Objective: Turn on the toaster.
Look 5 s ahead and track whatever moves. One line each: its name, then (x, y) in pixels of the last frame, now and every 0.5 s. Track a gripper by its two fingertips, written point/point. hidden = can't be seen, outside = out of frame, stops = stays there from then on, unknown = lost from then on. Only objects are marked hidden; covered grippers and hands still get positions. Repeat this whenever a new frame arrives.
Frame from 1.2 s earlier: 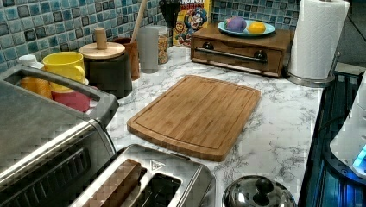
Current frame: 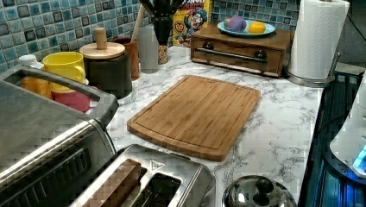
brown wooden toast slice: (114, 188) (114, 188) (114, 188) (114, 188) (114, 188) (114, 188) (114, 188) (115, 190) (116, 194) (116, 198) (116, 201)
black robot gripper: (162, 45)/(164, 44) (155, 55)/(156, 54) (151, 67)/(153, 65) (161, 87)/(163, 85) (176, 107)/(179, 105) (185, 126)/(188, 123) (186, 146)/(188, 143) (187, 164)/(190, 162) (180, 170)/(182, 167) (176, 178)/(178, 175) (174, 185)/(176, 182)

